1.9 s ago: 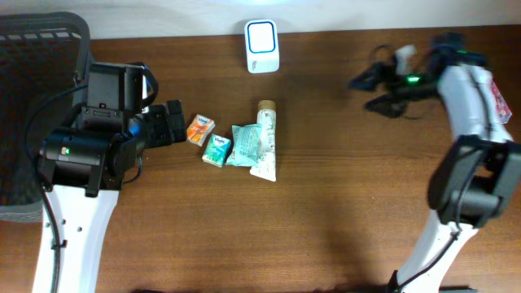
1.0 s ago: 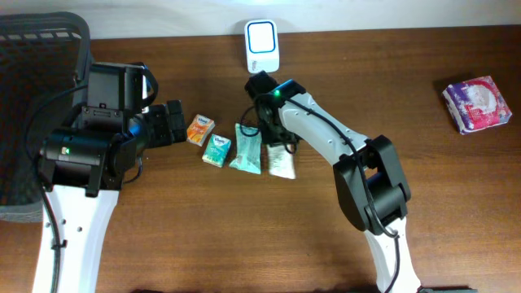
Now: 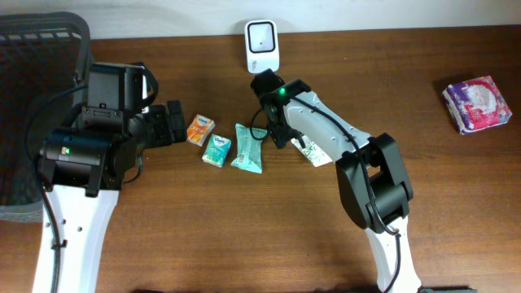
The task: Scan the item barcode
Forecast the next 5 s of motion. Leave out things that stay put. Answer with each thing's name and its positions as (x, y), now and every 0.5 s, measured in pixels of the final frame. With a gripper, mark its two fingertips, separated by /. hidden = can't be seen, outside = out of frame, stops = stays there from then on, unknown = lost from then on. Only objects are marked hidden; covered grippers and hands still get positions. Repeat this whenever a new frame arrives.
white tube with gold cap: (299, 134) (303, 137) (297, 139) (291, 142) (288, 138) (299, 135) (318, 138) (322, 140) (322, 140) (311, 138) (299, 126)
robot's right gripper: (286, 139)/(310, 126) (297, 142)/(303, 138) (297, 142)/(308, 140) (275, 149)/(297, 141) (291, 150)/(292, 149) (300, 136)/(300, 136) (330, 138)/(337, 144) (312, 132)/(342, 132) (308, 146)/(331, 144) (313, 145)/(316, 144) (302, 132)/(304, 132)

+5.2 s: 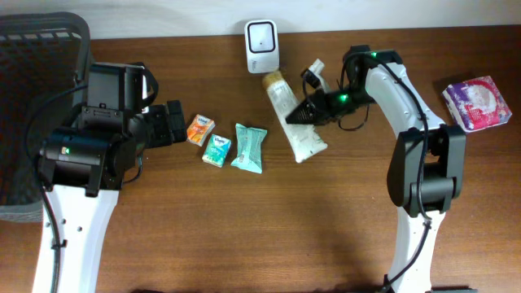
white tube with gold cap: (293, 118) (289, 107) (312, 118) (335, 129) (325, 134) (312, 116) (291, 65) (271, 45) (268, 52) hidden hidden
robot's right gripper: (289, 121)/(290, 121) (284, 110)/(284, 110) (286, 117)/(287, 117) (338, 129)/(340, 128) (307, 141)/(321, 137) (304, 137)/(324, 135) (291, 83)/(292, 83) (267, 47)/(267, 47) (264, 51)/(264, 51) (395, 83)/(395, 83) (413, 96)/(438, 104)

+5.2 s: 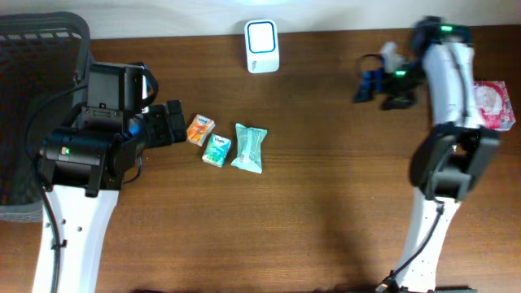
teal wipes pouch: (248, 148) (248, 148) (248, 148) (248, 148) (248, 148) (250, 151) (264, 144) (267, 121) (267, 99) (271, 101) (282, 112)
robot's right gripper: (350, 101)/(374, 107) (257, 137)/(286, 133) (251, 141)/(281, 138) (249, 137)/(279, 132) (251, 133)/(275, 134) (247, 146)/(247, 146) (267, 143)/(268, 143) (261, 131)/(262, 131) (271, 93)/(271, 93) (273, 95)/(273, 95) (279, 105)/(280, 105)

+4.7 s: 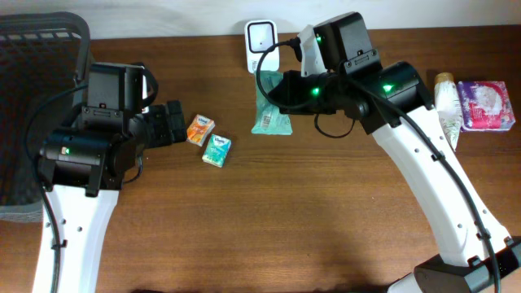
teal wipes pouch: (272, 103) (289, 119) (317, 143) (336, 165) (316, 170) (308, 170) (308, 170) (310, 171) (297, 129) (281, 76) (277, 34)
robot's right gripper: (273, 98)/(274, 98) (291, 114)/(291, 114) (334, 140)/(334, 140) (331, 158)/(342, 158) (260, 166)/(293, 167) (287, 151)/(325, 151) (314, 150)/(353, 150) (305, 165)/(334, 164) (300, 161)/(301, 161) (267, 24)/(267, 24) (268, 35)/(269, 35)

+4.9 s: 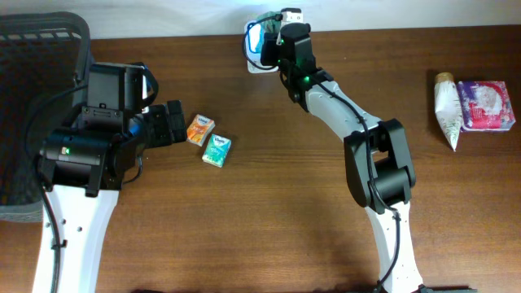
teal wipes pouch: (268, 34) (316, 34) (393, 85) (419, 102) stops
small green tissue pack: (217, 151) (217, 151) (217, 151) (217, 151) (217, 151) (243, 149) (252, 150) (254, 150) (268, 111) (270, 97) (269, 94)
robot's right gripper: (268, 36)/(268, 36) (326, 41)/(326, 41) (419, 96)/(450, 100) (311, 80)/(334, 85) (209, 134)/(233, 131) (247, 148)/(267, 148) (258, 132)/(277, 130) (256, 153)/(264, 153) (267, 115)/(268, 115) (274, 94)/(274, 94) (275, 97)/(275, 97)

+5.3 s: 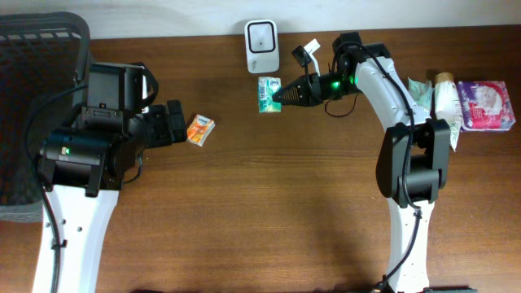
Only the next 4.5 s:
small green tissue pack: (269, 94) (261, 103) hidden hidden hidden (443, 83) (469, 100) (499, 143) (491, 145) (491, 145)
robot's right gripper: (275, 98)/(275, 98) (267, 106)/(267, 106) (275, 29)/(275, 29) (281, 22)/(281, 22) (428, 71)/(428, 71) (437, 79)/(437, 79) (514, 112)/(514, 112) (498, 141)/(499, 143) (488, 89)/(511, 123) (267, 79)/(294, 86)

